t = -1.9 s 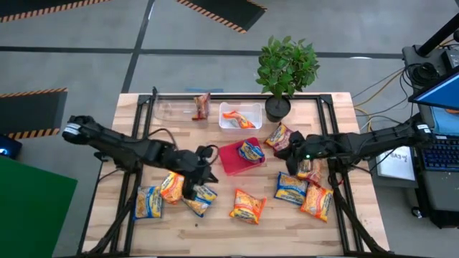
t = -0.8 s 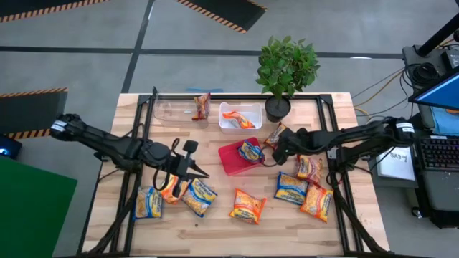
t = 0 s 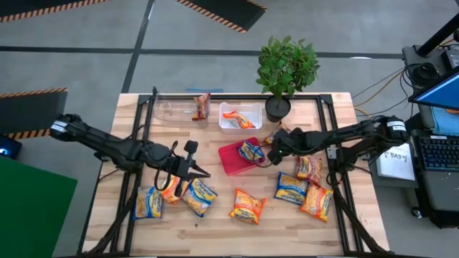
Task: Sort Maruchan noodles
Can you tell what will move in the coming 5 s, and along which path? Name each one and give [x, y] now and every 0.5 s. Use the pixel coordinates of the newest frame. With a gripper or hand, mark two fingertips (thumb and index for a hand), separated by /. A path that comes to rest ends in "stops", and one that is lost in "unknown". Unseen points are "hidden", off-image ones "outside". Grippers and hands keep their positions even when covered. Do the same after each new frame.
dark red noodle packet: [280, 138] [280, 138] [281, 138] [279, 142] [267, 140] [243, 128] [214, 113] [197, 104] [193, 102] [193, 104] [192, 106]
robot's left gripper: [210, 176]/[210, 176] [211, 176]/[211, 176] [209, 180]/[209, 180] [204, 166]/[204, 166] [190, 154]/[190, 154] [188, 155]/[188, 155] [183, 168]/[183, 168] [166, 182]/[166, 182] [161, 184]/[161, 184] [177, 132]/[177, 132] [177, 132]/[177, 132]
robot's right gripper: [272, 148]/[279, 141] [272, 148]/[278, 143] [278, 145]/[278, 145] [279, 142]/[279, 142] [275, 140]/[275, 140] [250, 131]/[250, 131] [220, 116]/[220, 115] [200, 103]/[200, 103] [197, 100]/[197, 100] [193, 104]/[193, 104] [190, 105]/[191, 105]

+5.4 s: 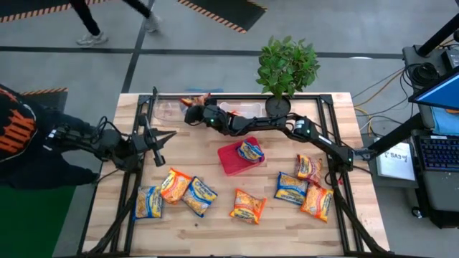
dark red noodle packet: [190, 107] [181, 112] [178, 113] stops
blue noodle packet: [199, 196] [199, 196] [199, 196] [199, 196] [199, 196] [199, 196] [199, 196] [200, 196] [202, 194] [209, 188] [213, 186]
robot's left gripper: [177, 132]/[177, 132] [177, 132]/[177, 132] [178, 133]/[178, 133] [184, 143]/[184, 143] [199, 154]/[199, 154] [199, 176]/[199, 176] [199, 181]/[199, 186] [197, 178]/[197, 188] [198, 181]/[198, 182] [204, 175]/[204, 175] [207, 178]/[207, 178]
robot's right gripper: [191, 105]/[192, 105] [193, 102]/[195, 102] [182, 108]/[186, 106] [205, 152]/[206, 146] [243, 180]/[243, 175] [256, 175]/[255, 170] [256, 176]/[256, 170] [256, 176]/[256, 170] [255, 173]/[256, 168] [246, 172]/[246, 168] [231, 179]/[235, 170]

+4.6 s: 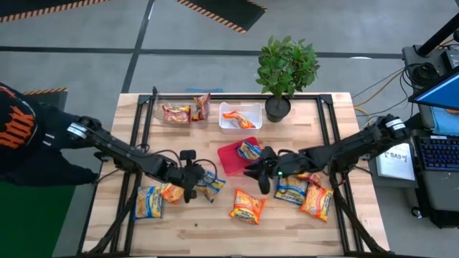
blue noodle packet: [210, 186] [214, 186] [215, 188] [217, 188] [221, 186] [232, 178] [239, 166] [237, 157] stops
robot's left gripper: [204, 174]/[204, 174] [207, 178]/[207, 178] [208, 181]/[208, 181] [212, 182]/[212, 182] [213, 182]/[213, 183] [206, 171]/[206, 180] [199, 153]/[201, 162] [198, 154]/[199, 163] [200, 156]/[201, 165] [211, 169]/[211, 178] [228, 204]/[227, 209]
robot's right gripper: [243, 172]/[244, 168] [228, 181]/[232, 170] [225, 191]/[227, 179] [218, 192]/[220, 181] [217, 185]/[217, 185] [224, 181]/[224, 181] [233, 147]/[233, 147] [233, 149]/[233, 149] [249, 163]/[249, 163] [266, 205]/[266, 205] [275, 211]/[275, 211]

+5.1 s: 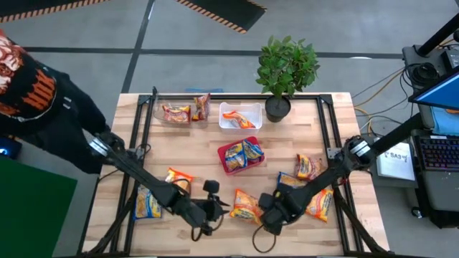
orange noodle packet: [247, 206] [248, 206] [248, 206] [247, 205] [244, 203] [242, 203] [238, 188] [245, 119] [247, 118] [249, 117] [250, 117]
hand on the right: outside outside outside [8, 84]/[14, 87] [19, 58]/[26, 63] [33, 37]/[40, 42] [32, 22]/[37, 28] [53, 3]/[57, 6] outside outside outside
robot's left gripper: [230, 206]/[229, 210] [234, 215]/[234, 215] [238, 211]/[238, 211] [237, 210]/[237, 210] [237, 210]/[237, 210] [236, 209]/[236, 209] [222, 195]/[222, 195] [205, 171]/[205, 171] [199, 162]/[199, 162] stops
robot's right gripper: [273, 213]/[273, 213] [261, 207]/[262, 206] [264, 214]/[270, 207] [248, 215]/[253, 207] [241, 210]/[246, 203] [243, 208]/[244, 208] [242, 189]/[242, 188] [248, 124]/[248, 124] [257, 109]/[257, 109] [253, 113]/[253, 113] [251, 117]/[252, 116]

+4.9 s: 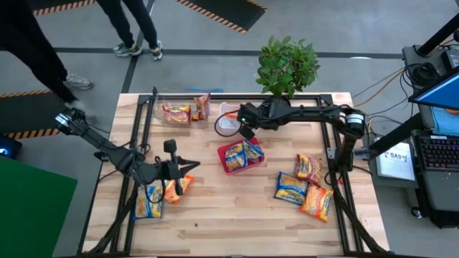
dark red noodle packet: [309, 169] [309, 169] [309, 169] hidden hidden hidden hidden [307, 165] [297, 163] [284, 165] [259, 167]
robot's left gripper: [200, 162]/[200, 162] [200, 165]/[200, 165] [200, 165]/[200, 165] [202, 171]/[202, 171] [205, 178]/[205, 178] [209, 173]/[209, 173] [209, 169]/[209, 169] [209, 168]/[209, 168] [209, 168]/[209, 168] [199, 153]/[199, 153] [187, 142]/[187, 142]
robot's right gripper: [252, 117]/[253, 117] [255, 111]/[257, 108] [246, 123]/[247, 121] [251, 169]/[252, 166] [271, 186]/[272, 184] [299, 180]/[302, 176] [304, 179]/[310, 169] [302, 177]/[306, 171] [298, 170]/[298, 170] [284, 167]/[284, 167] [264, 168]/[264, 168]

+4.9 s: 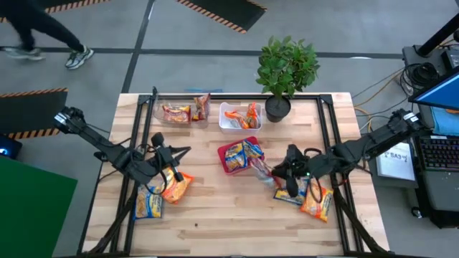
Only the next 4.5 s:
dark red noodle packet: [265, 173] [236, 141] [208, 112] [190, 98] [184, 100] [186, 105] [188, 108] stops
robot's left gripper: [191, 147]/[191, 147] [177, 131]/[177, 131] [173, 129]/[173, 129] [174, 130]/[174, 130] [176, 133]/[176, 133] [177, 134]/[177, 134] [178, 135]/[178, 135] [185, 144]/[185, 144] [196, 171]/[196, 171] [185, 198]/[185, 198]
robot's right gripper: [268, 171]/[268, 171] [241, 138]/[241, 138] [207, 107]/[207, 107] [189, 94]/[189, 94] [187, 98]/[187, 98] [192, 107]/[196, 104] [201, 123]/[206, 115] [216, 172]/[218, 162] [243, 183]/[244, 172] [252, 176]/[254, 167]

